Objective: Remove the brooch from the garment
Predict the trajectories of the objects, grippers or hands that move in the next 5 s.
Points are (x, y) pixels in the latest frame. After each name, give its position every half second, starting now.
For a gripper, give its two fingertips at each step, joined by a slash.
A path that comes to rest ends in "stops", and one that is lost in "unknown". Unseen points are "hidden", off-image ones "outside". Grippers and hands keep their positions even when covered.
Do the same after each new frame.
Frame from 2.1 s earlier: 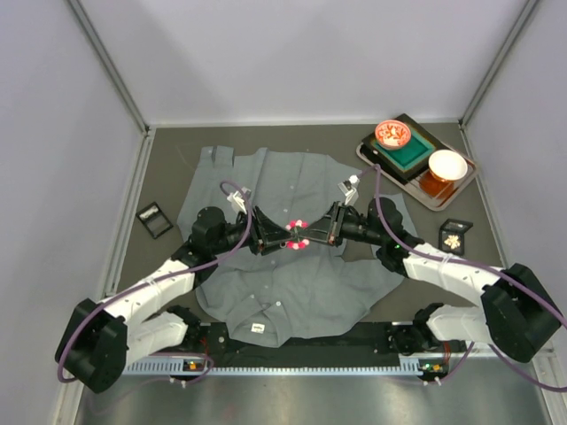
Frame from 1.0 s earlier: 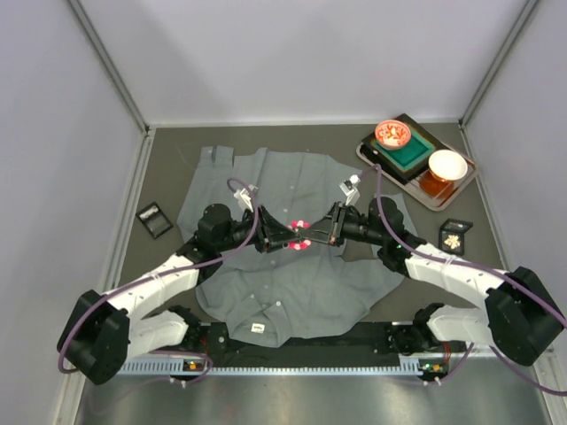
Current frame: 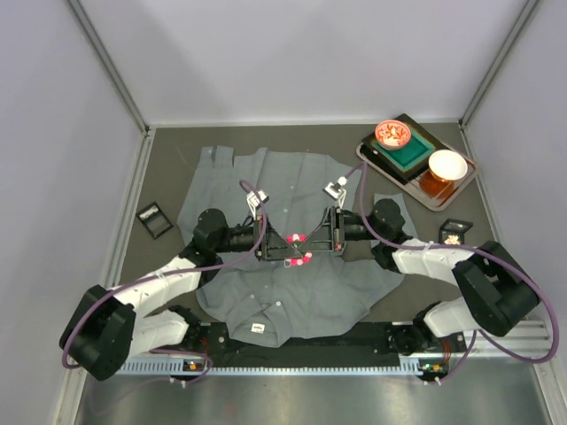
pink flower brooch: (298, 250) (298, 254) (298, 248) (296, 237) (295, 239) (295, 240) (295, 240) (295, 240) (294, 243) stops
robot's left gripper: (301, 254)/(301, 253) (300, 256)/(301, 254) (290, 252)/(295, 250) (289, 247)/(295, 245) (293, 242)/(298, 240) (293, 244)/(297, 241) (294, 248)/(298, 245) (295, 246)/(297, 245) (296, 251)/(297, 250) (298, 260)/(299, 260) (291, 254)/(292, 253)
robot's right gripper: (297, 248)/(297, 248) (297, 252)/(297, 252) (298, 247)/(298, 247) (297, 236)/(297, 236) (295, 239)/(295, 239) (295, 239)/(295, 239) (295, 239)/(295, 239) (295, 239)/(295, 239) (294, 243)/(294, 243) (294, 251)/(294, 251) (293, 246)/(293, 246)

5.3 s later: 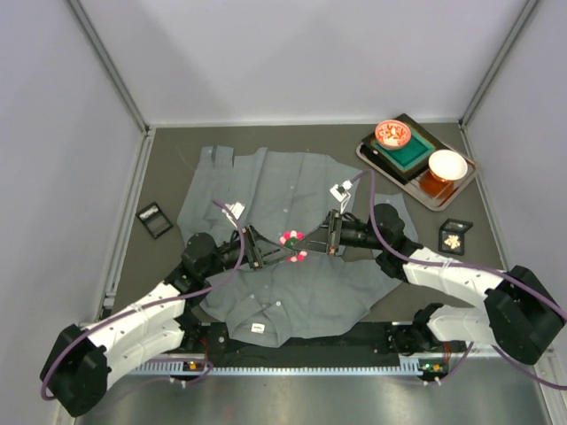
pink flower brooch: (293, 246) (293, 247) (293, 247) (293, 249) (294, 252) (294, 254) (294, 255) (294, 257) (293, 257) stops
robot's left gripper: (291, 253)/(294, 251) (292, 253)/(294, 251) (292, 251)/(293, 250) (293, 252)/(293, 252) (296, 261)/(296, 260) (295, 261)/(296, 261) (295, 261)/(297, 262) (295, 263)/(297, 265) (293, 262)/(295, 264) (290, 260)/(295, 264) (277, 252)/(285, 259)
robot's right gripper: (294, 245)/(294, 245) (293, 246)/(293, 246) (293, 245)/(293, 245) (293, 246)/(293, 246) (294, 254)/(294, 254) (294, 254)/(294, 254) (293, 255)/(293, 255) (293, 257)/(293, 257) stops

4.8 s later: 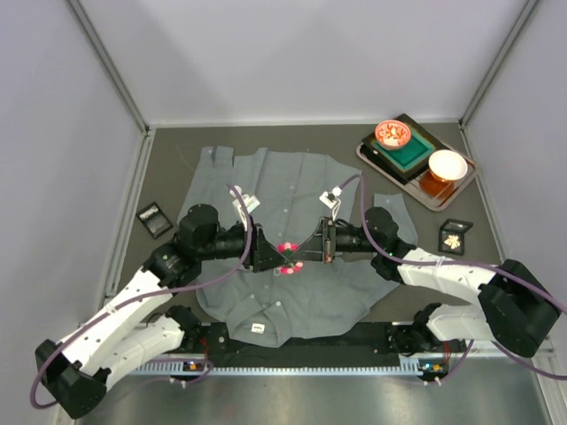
pink flower brooch: (289, 258) (287, 252) (285, 242) (284, 237) (283, 240) (281, 238) (280, 241) (278, 235) (278, 230) stops
robot's left gripper: (281, 254)/(289, 260) (259, 248)/(271, 244) (264, 250)/(269, 229) (271, 246)/(269, 224) (276, 244)/(275, 225) (273, 245)/(274, 221) (256, 223)/(262, 213) (268, 230)/(273, 225) (271, 231)/(273, 228) stops
robot's right gripper: (289, 257)/(289, 257) (290, 249)/(290, 249) (288, 236)/(288, 236) (286, 237)/(286, 237) (284, 239)/(284, 239) (280, 235)/(280, 234) (281, 243)/(281, 243) (280, 231)/(280, 231) stops

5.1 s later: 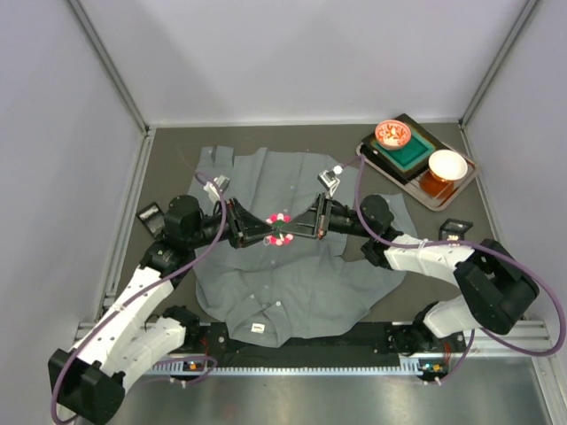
pink flower brooch: (278, 229) (279, 231) (282, 235) (281, 236) (281, 236) (272, 239) (262, 242) (249, 239) (236, 236) (195, 226) (164, 221)
robot's left gripper: (276, 231)/(277, 229) (277, 230)/(278, 229) (278, 236)/(279, 235) (277, 237)/(278, 236) (277, 237)/(278, 236) (262, 241)/(262, 238) (255, 245)/(255, 242) (254, 244)/(254, 241) (213, 247)/(212, 222) (180, 238)/(195, 222) (189, 232)/(210, 221)
robot's right gripper: (279, 228)/(279, 228) (279, 228)/(279, 228) (287, 228)/(288, 229) (288, 228)/(289, 229) (292, 236)/(296, 230) (291, 254)/(299, 230) (274, 246)/(277, 233) (266, 243)/(266, 241) (246, 236)/(246, 236) (191, 227)/(191, 227) (173, 228)/(173, 228)

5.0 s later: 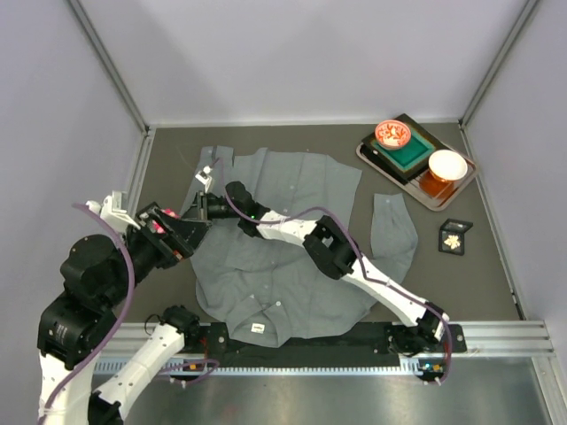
pink flower brooch: (164, 221) (173, 214) (193, 197) (207, 192) (215, 195) (219, 199) (220, 202) (216, 202) (201, 206) (181, 228) (172, 242)
robot's left gripper: (188, 232)/(209, 221) (193, 228)/(212, 218) (184, 230)/(200, 209) (194, 231)/(197, 215) (203, 222)/(201, 208) (210, 217)/(208, 208) (215, 215)/(214, 211) (215, 213)/(215, 213) (195, 210)/(195, 210) (176, 235)/(176, 235) (170, 246)/(170, 246)
robot's right gripper: (173, 228)/(173, 228) (174, 228)/(174, 228) (198, 216)/(198, 216) (223, 199)/(223, 199) (225, 199)/(225, 199) (227, 206)/(227, 206) (228, 208)/(228, 208) (228, 209)/(228, 209) (263, 176)/(267, 182) (274, 169)/(278, 175) (275, 168)/(278, 174)

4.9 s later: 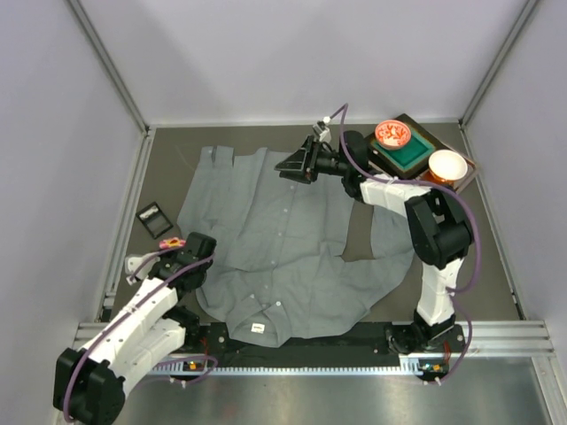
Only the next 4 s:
pink flower brooch: (173, 243) (169, 238) (165, 235) (160, 232) (156, 228) (155, 223) (155, 220) hidden hidden
robot's left gripper: (171, 249)/(171, 249) (169, 242)/(169, 242) (165, 239)/(165, 239) (159, 235)/(159, 235) (154, 233)/(154, 233) (156, 229)/(156, 229) (155, 228)/(155, 228) (162, 224)/(153, 212) (170, 236)/(156, 214)

